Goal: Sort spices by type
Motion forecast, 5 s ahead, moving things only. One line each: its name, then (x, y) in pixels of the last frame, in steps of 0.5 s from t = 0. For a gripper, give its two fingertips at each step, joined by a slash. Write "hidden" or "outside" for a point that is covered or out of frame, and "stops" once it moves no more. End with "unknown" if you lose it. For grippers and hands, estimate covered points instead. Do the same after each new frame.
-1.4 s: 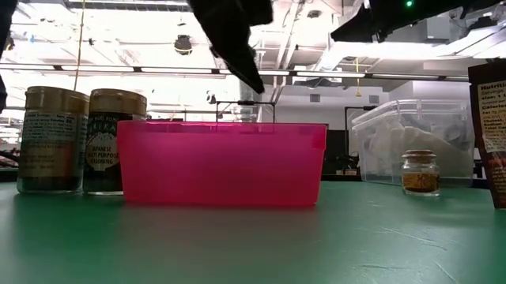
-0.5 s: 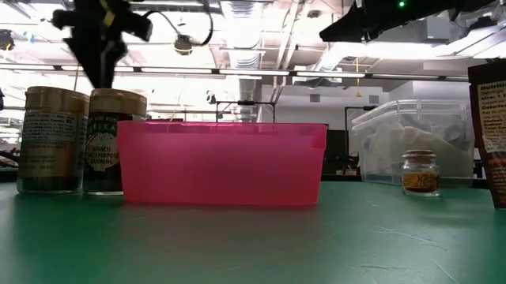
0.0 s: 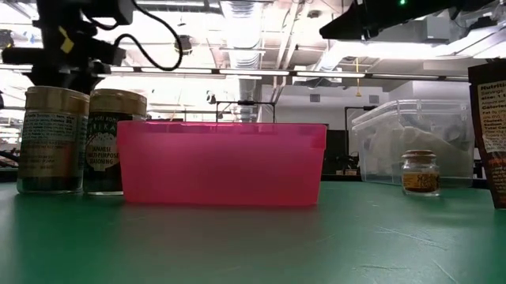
small clear glass jar: hidden hidden hidden hidden hidden hidden hidden (179, 121) (216, 123) hidden hidden
robot's left gripper: (85, 116)/(66, 120) (87, 129)/(74, 133) (81, 151)/(63, 154) (78, 154)/(66, 156) (83, 152)/(74, 152) (97, 148)/(88, 150) (142, 129)/(136, 130) (182, 116)/(178, 115) (217, 118)/(215, 117) (235, 119)/(234, 120) (232, 139)/(231, 140)
robot's right gripper: (319, 31)/(322, 35) (318, 25)/(320, 30) (318, 25)/(320, 30) (318, 25)/(320, 30) (318, 24)/(320, 29) (318, 24)/(320, 29) (316, 25)/(319, 30) (312, 41)/(315, 44) (313, 45)/(316, 47) (312, 42)/(315, 45) (313, 46)/(316, 49)

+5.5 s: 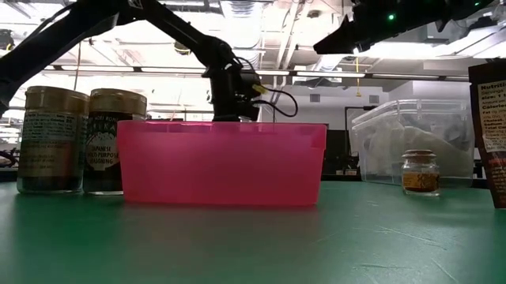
small corked jar with orange label: (420, 174) (420, 174) (420, 174) (420, 174) (421, 174) (421, 174) (419, 173) (413, 173) (370, 138) (308, 93) hidden
robot's left gripper: (230, 156)/(229, 157) (246, 130)/(246, 131) (249, 89)/(249, 89) (219, 73)/(220, 71) (217, 54)/(219, 51) (204, 54)/(207, 51) (196, 62)/(197, 61) (197, 71)/(196, 72) (207, 68)/(204, 66) (202, 85)/(202, 86) (198, 99)/(199, 100)
robot's right gripper: (313, 48)/(316, 52) (314, 51)/(317, 55) (334, 55)/(333, 61) (355, 86)/(355, 93) (400, 118)/(398, 123) (409, 134)/(401, 137) (432, 172)/(413, 165) (416, 170)/(404, 166) (368, 128)/(360, 128) (305, 80)/(304, 81) (269, 104)/(271, 104)

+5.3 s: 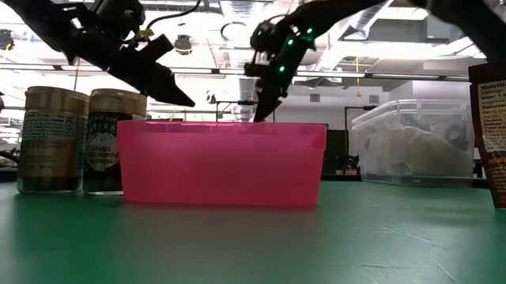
robot's left gripper: (189, 102)/(194, 104) (189, 104)/(193, 107) (190, 106)/(192, 110) (183, 88)/(185, 89) (173, 74)/(173, 70) (173, 64)/(176, 61) (176, 46)/(179, 41) (176, 44)/(180, 38) (164, 57)/(163, 49) (110, 93)/(93, 86) (113, 94)/(97, 87)
robot's right gripper: (254, 121)/(258, 120) (260, 152)/(264, 151) (259, 152)/(264, 151) (258, 79)/(263, 82) (293, 66)/(295, 73) (377, 58)/(380, 72) (431, 47)/(433, 66) (497, 44)/(492, 67) (418, 84)/(412, 88) (367, 81)/(364, 85) (369, 81)/(364, 88)

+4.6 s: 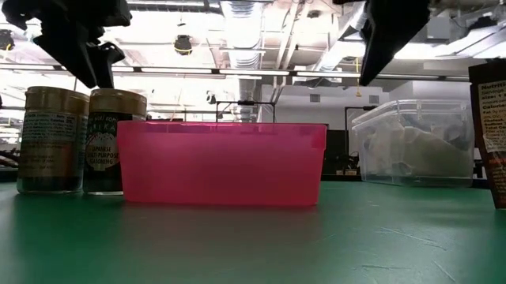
brown spice pouch: (493, 133) (493, 133) (493, 133) (493, 133) (459, 121) (403, 101) (349, 92) (296, 90) (256, 93) (265, 114) (273, 126)
robot's left gripper: (113, 94)/(96, 88) (113, 94)/(98, 87) (112, 94)/(98, 87) (105, 97)/(91, 91) (102, 99)/(89, 92) (114, 97)/(105, 96) (121, 94)/(115, 96) (126, 92)/(124, 92) (131, 89)/(130, 89) stops
robot's right gripper: (363, 83)/(360, 86) (384, 66)/(378, 80) (485, 36)/(472, 58) outside outside (435, 101)/(435, 101) (314, 66)/(314, 66) (269, 68)/(269, 68) (254, 82)/(254, 82) (264, 107)/(264, 107) (275, 120)/(274, 120)

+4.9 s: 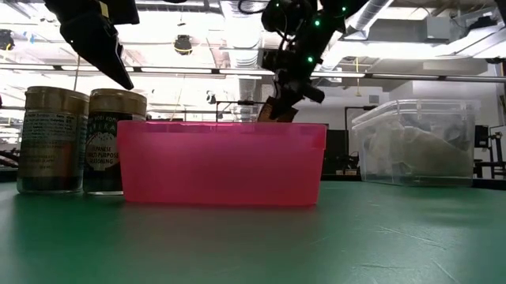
robot's left gripper: (134, 87)/(132, 87) (134, 87)/(132, 87) (134, 88)/(132, 88) (132, 89)/(129, 87) (111, 91)/(99, 78) (116, 90)/(103, 81) (112, 94)/(80, 90) (103, 104)/(53, 102) (89, 100)/(28, 96) (107, 107)/(50, 108) (113, 113)/(58, 111)
robot's right gripper: (271, 117)/(271, 117) (260, 119)/(260, 119) (255, 146)/(253, 144) (260, 145)/(253, 135) (270, 104)/(268, 96) (281, 79)/(283, 74) (275, 66)/(278, 64) (285, 85)/(287, 80) (304, 51)/(306, 51) (327, 33)/(327, 36) (327, 31)/(328, 34)

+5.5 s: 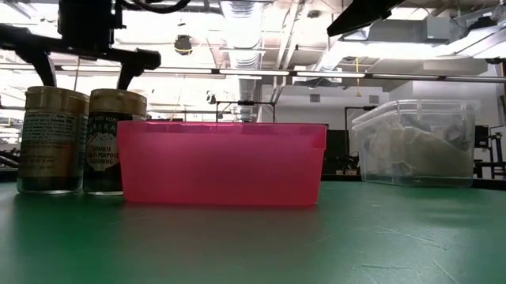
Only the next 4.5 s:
seasoning jar with gold lid: hidden hidden hidden hidden (187, 70) (191, 105) (189, 139) stops
robot's left gripper: (112, 117)/(55, 113) (103, 128)/(55, 126) (130, 109)/(92, 110) (180, 44)/(151, 45) (186, 71)/(154, 62) (195, 100)/(159, 90) (197, 113)/(157, 104) (175, 78)/(143, 61) (158, 86)/(128, 72) (140, 116)/(106, 108)
robot's right gripper: (327, 31)/(328, 34) (325, 28)/(326, 31) (324, 29)/(325, 32) (324, 35)/(325, 37) (325, 42)/(327, 43) (327, 50)/(329, 51) (327, 50)/(329, 50) (326, 47)/(328, 48) (324, 38)/(326, 39) (324, 38)/(326, 39)

